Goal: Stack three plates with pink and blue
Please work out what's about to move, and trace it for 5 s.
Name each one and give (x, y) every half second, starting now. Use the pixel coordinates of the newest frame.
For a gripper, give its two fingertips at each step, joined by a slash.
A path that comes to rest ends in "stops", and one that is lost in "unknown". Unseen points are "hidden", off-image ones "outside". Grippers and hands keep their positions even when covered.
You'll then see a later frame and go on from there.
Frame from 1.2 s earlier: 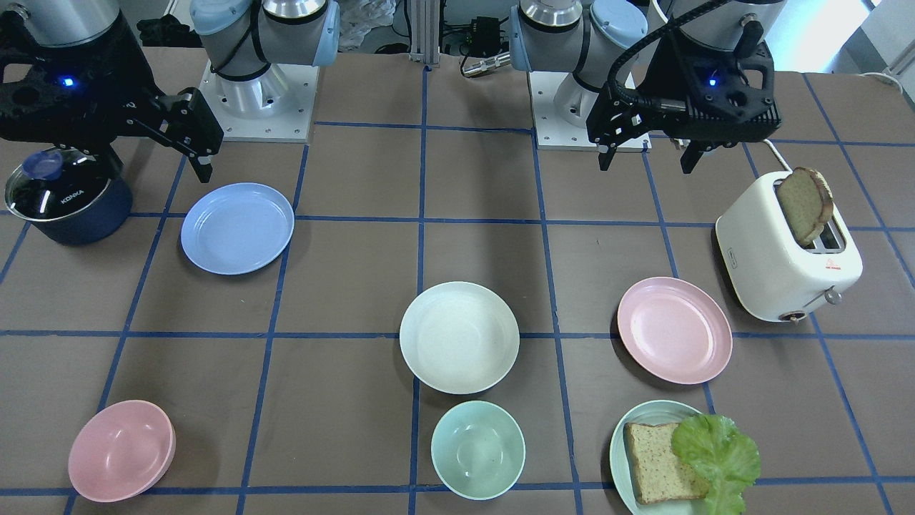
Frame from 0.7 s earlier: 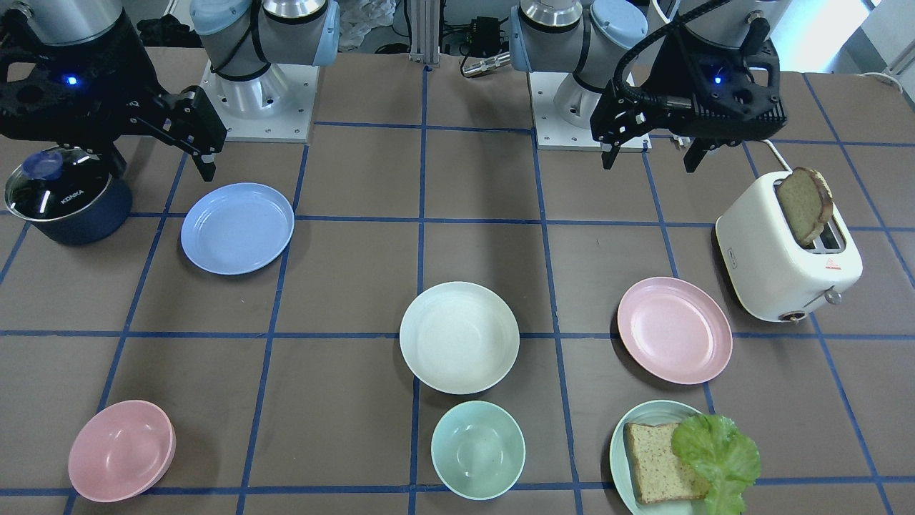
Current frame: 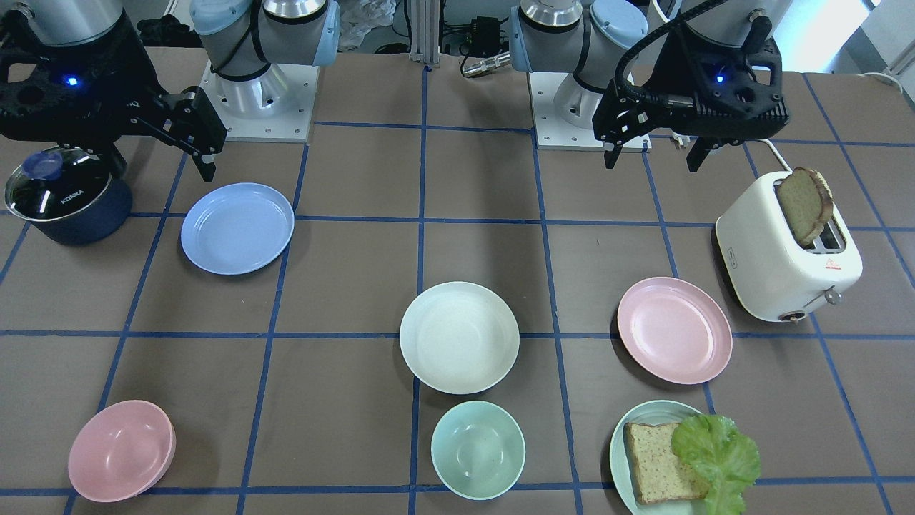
blue plate: (237, 227) (237, 227) (237, 227) (237, 227) (237, 227) (237, 227) (237, 227) (237, 229) (236, 240) (228, 240) (208, 243)
pink plate: (675, 329) (675, 329) (675, 329) (675, 329) (673, 329) (662, 330) (651, 330) (633, 330) (565, 329) (486, 334) (470, 336)
robot's left gripper: (686, 167)/(610, 164) (684, 168)/(609, 165) (682, 189)/(611, 187) (672, 267)/(613, 267) (648, 311)/(598, 310) (633, 323)/(603, 322) (614, 322)/(611, 322) (583, 317)/(580, 317) (504, 318)/(501, 318) (428, 318)/(426, 317) (411, 314)/(408, 314)
robot's right gripper: (208, 176)/(127, 173) (211, 180)/(131, 178) (191, 199)/(123, 196) (167, 215)/(111, 208) (202, 221)/(156, 214) (213, 230)/(172, 224) (212, 236)/(174, 233) (197, 235)/(182, 234) (191, 235)/(189, 235) (181, 232)/(179, 232) (149, 230)/(147, 230)

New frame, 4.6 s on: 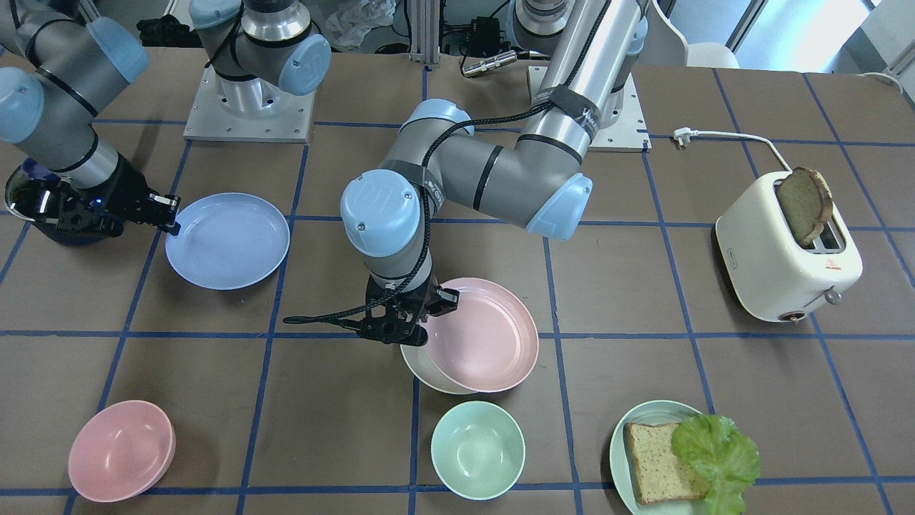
blue plate: (227, 240) (206, 243) (192, 248) (279, 272) (366, 297) (450, 321) (449, 324) (448, 327) (448, 330) (458, 334) (459, 335)
robot's left gripper: (425, 317)/(422, 317) (411, 314)/(407, 314) (462, 316)/(412, 310) (577, 280)/(510, 280) (616, 204)/(544, 197) (623, 188)/(553, 188) stops
robot's right gripper: (177, 231)/(175, 231) (147, 230)/(145, 230) (131, 236)/(128, 236) (193, 255)/(190, 255) (311, 285)/(309, 285) (396, 297)/(393, 297) (406, 298)/(404, 298) (393, 307)/(390, 307) (393, 311)/(390, 310) (397, 328)/(359, 322) (308, 331)/(245, 324)

